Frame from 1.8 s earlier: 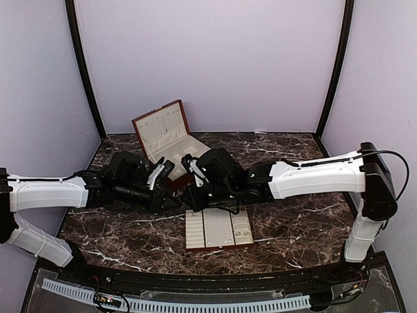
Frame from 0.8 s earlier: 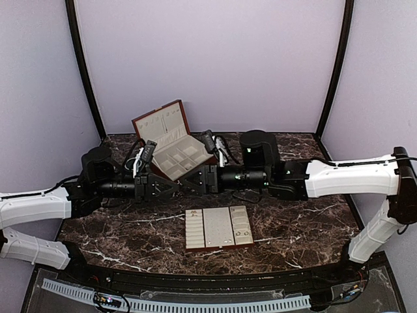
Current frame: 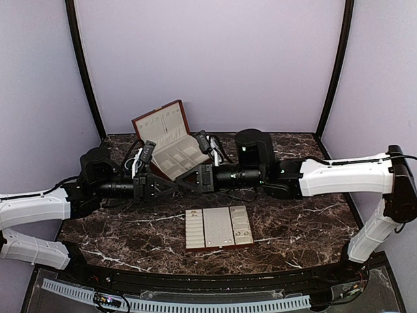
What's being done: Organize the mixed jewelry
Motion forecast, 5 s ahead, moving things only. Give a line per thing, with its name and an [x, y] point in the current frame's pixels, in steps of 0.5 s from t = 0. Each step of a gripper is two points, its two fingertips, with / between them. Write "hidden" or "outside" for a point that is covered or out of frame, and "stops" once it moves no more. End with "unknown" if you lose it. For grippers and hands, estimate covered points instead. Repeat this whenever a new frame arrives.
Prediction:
robot's left gripper: [177, 188]/[177, 188] [177, 189]/[177, 190] [176, 189]/[177, 192] [174, 199]/[177, 201] [181, 232]/[188, 233] [183, 238]/[190, 240] [183, 239]/[191, 241] [183, 239]/[191, 240] [183, 235]/[190, 236] [182, 230]/[190, 231] [178, 214]/[188, 214]
robot's right gripper: [177, 182]/[180, 182] [178, 184]/[178, 184] [183, 182]/[183, 182] [209, 191]/[210, 191] [215, 228]/[216, 228] [215, 238]/[216, 238] [214, 240]/[215, 239] [213, 241]/[214, 241] [210, 241]/[218, 235] [213, 236]/[215, 235] [243, 224]/[251, 222]

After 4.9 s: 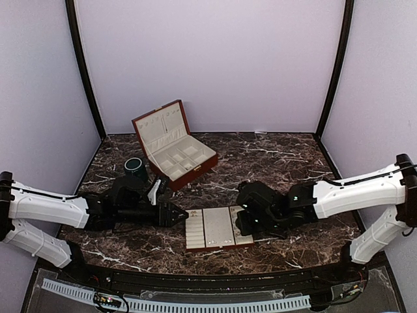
red-brown jewelry box: [175, 147] [175, 147] [175, 147] [175, 147] [175, 147] [175, 147] [175, 147] [175, 147] [180, 150] [191, 156] [212, 175]
cream-lined jewelry tray: [219, 229] [219, 229] [219, 229] [218, 230] [227, 222] [238, 209] [242, 205] [246, 195] [246, 182] [242, 170] [242, 175]
small stud earring: [213, 242] [213, 242] [213, 242] [214, 244] [223, 236] [235, 221] [239, 217] [243, 208] [243, 194] [239, 182] [241, 186]
robot's left gripper: [178, 215]/[188, 215] [179, 212]/[190, 211] [177, 213]/[188, 212] [175, 212]/[187, 211] [160, 192]/[173, 184] [160, 180]/[172, 171] [155, 181]/[169, 171] [161, 182]/[172, 176] [165, 181]/[172, 178] [178, 191]/[185, 189] [188, 209]/[197, 209]
robot's right gripper: [237, 223]/[244, 222] [253, 225]/[260, 224] [247, 225]/[252, 225] [248, 226]/[250, 225] [256, 220]/[257, 220] [270, 202]/[271, 202] [271, 202]/[272, 202] [277, 195]/[277, 195] [277, 175]/[278, 175] [272, 166]/[273, 166] [273, 170]/[274, 170]

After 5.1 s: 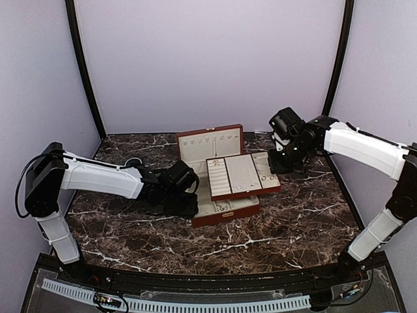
cream-lined jewelry tray: [242, 175] [246, 189] [244, 187] [237, 194] [233, 195] [231, 195] [219, 196] [213, 197] stops
small stud earring: [241, 187] [243, 200] [242, 199] [236, 207] [232, 207] [229, 206] [215, 207] [207, 207] stops
robot's left gripper: [189, 211]/[198, 212] [184, 205]/[202, 207] [150, 181]/[169, 179] [129, 163]/[145, 159] [127, 156]/[142, 157] [125, 156]/[141, 158] [125, 155]/[141, 158] [126, 155]/[142, 157] [126, 155]/[142, 157] [144, 133]/[157, 128] [168, 133]/[179, 126]
robot's right gripper: [273, 170]/[274, 170] [276, 182]/[277, 182] [273, 180]/[274, 180] [266, 186]/[267, 185] [261, 186]/[262, 186] [259, 187]/[259, 186] [245, 190]/[246, 190] [239, 192]/[240, 192] [235, 182]/[250, 180] [241, 144]/[264, 144] [228, 119]/[246, 122]

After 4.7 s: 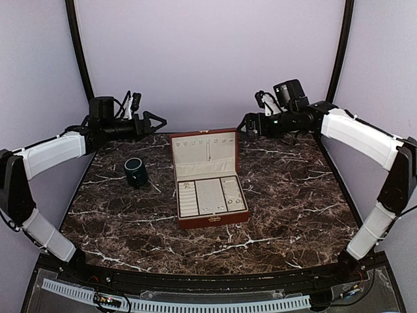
red-brown jewelry box: [208, 180] [209, 181] [209, 182] [212, 198] stops
robot's left gripper: [156, 130]/[166, 123] [173, 133]/[183, 126] [179, 146]/[188, 141] [168, 168]/[178, 164] [166, 205]/[182, 200] [170, 216]/[186, 212] [172, 217]/[187, 213] [170, 215]/[187, 212] [195, 168]/[211, 169] [133, 146]/[147, 140] [84, 165]/[101, 157]
robot's right gripper: [237, 130]/[259, 132] [221, 123]/[238, 125] [220, 133]/[231, 136] [237, 149]/[250, 152] [243, 184]/[261, 189] [243, 198]/[261, 203] [244, 204]/[262, 208] [243, 203]/[263, 207] [228, 156]/[250, 159] [266, 144]/[285, 149] [311, 151]/[330, 158]

